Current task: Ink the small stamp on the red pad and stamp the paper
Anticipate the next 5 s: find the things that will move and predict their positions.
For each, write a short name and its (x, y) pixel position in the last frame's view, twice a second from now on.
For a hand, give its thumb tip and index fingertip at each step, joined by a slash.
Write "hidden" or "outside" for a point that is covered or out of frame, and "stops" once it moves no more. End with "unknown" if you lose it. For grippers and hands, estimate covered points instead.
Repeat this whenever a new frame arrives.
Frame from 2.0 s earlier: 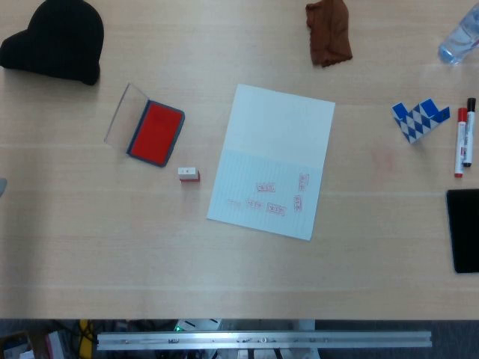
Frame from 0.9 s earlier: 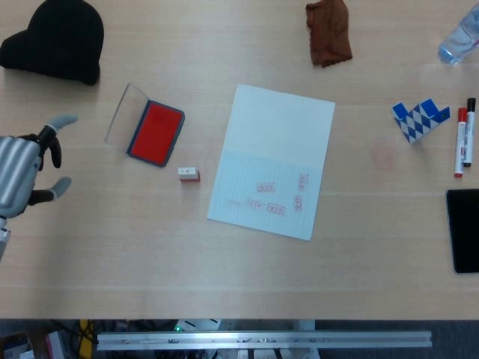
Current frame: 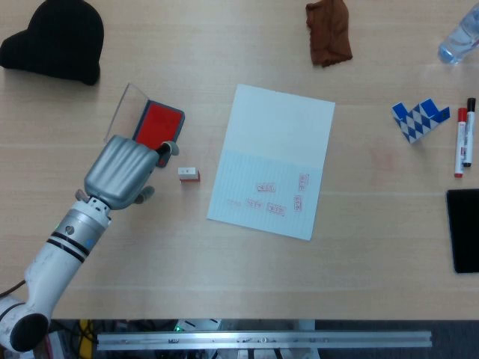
small white and red stamp: (189, 174) (189, 174) (189, 174) (191, 182) (188, 185) (189, 185) (189, 185) (188, 185) (187, 185) hidden (191, 186)
silver five-fingered robot hand: (151, 190)/(176, 152) (164, 186)/(187, 153) (176, 185)/(192, 161) (182, 188)/(199, 174) (180, 187)/(198, 174) (183, 188)/(201, 176) stops

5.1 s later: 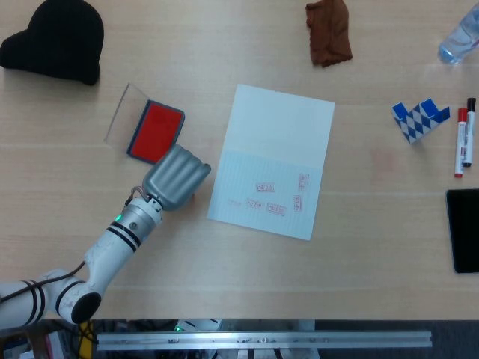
small white and red stamp: (191, 186) (192, 186) (195, 185) (194, 179) (180, 154) (162, 135) (160, 129) hidden hidden hidden hidden
silver five-fingered robot hand: (183, 184)/(200, 178) (185, 185)/(201, 179) (186, 184)/(203, 178) (185, 178)/(202, 173) (171, 153)/(187, 147) (154, 134)/(171, 128) (153, 128)/(169, 122) stops

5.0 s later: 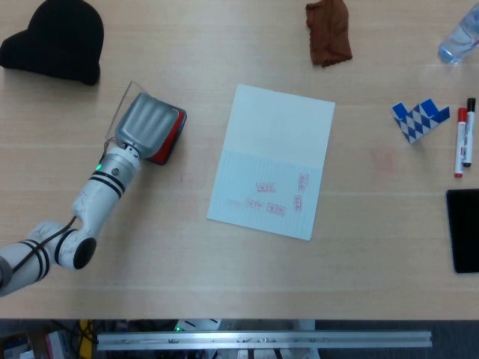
small white and red stamp: hidden (167, 133) (192, 148) (228, 173) hidden hidden hidden hidden hidden (237, 170) hidden
silver five-fingered robot hand: (155, 129)/(171, 123) (159, 131)/(176, 124) (184, 145)/(201, 139) (222, 172)/(239, 169) (227, 182)/(245, 179) (227, 185)/(244, 183) (228, 186)/(246, 184) (228, 186)/(246, 184) (227, 182)/(245, 180) (228, 166)/(246, 163) (227, 165)/(245, 161)

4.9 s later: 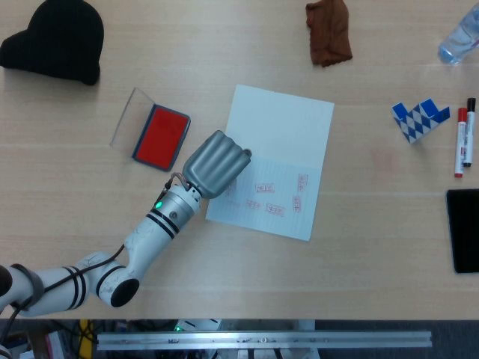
silver five-fingered robot hand: (226, 165)/(243, 161) (232, 167)/(249, 163) (233, 166)/(250, 163) (234, 167)/(251, 164) (234, 167)/(251, 163) (237, 166)/(255, 162) (244, 167)/(262, 163) (242, 168)/(261, 165) (237, 170)/(254, 166) stops

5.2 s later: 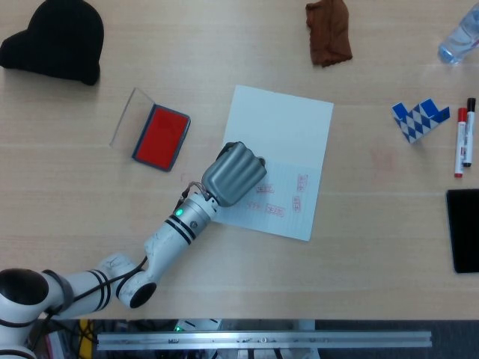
silver five-fingered robot hand: (238, 171)/(256, 167) (239, 173)/(257, 169) (233, 165)/(252, 161) (212, 156)/(231, 151) (184, 170)/(203, 163) (172, 185)/(190, 179) (172, 189)/(190, 182) (169, 188)/(188, 180) (165, 189)/(188, 176) (157, 188)/(182, 161) (150, 184)/(175, 141)

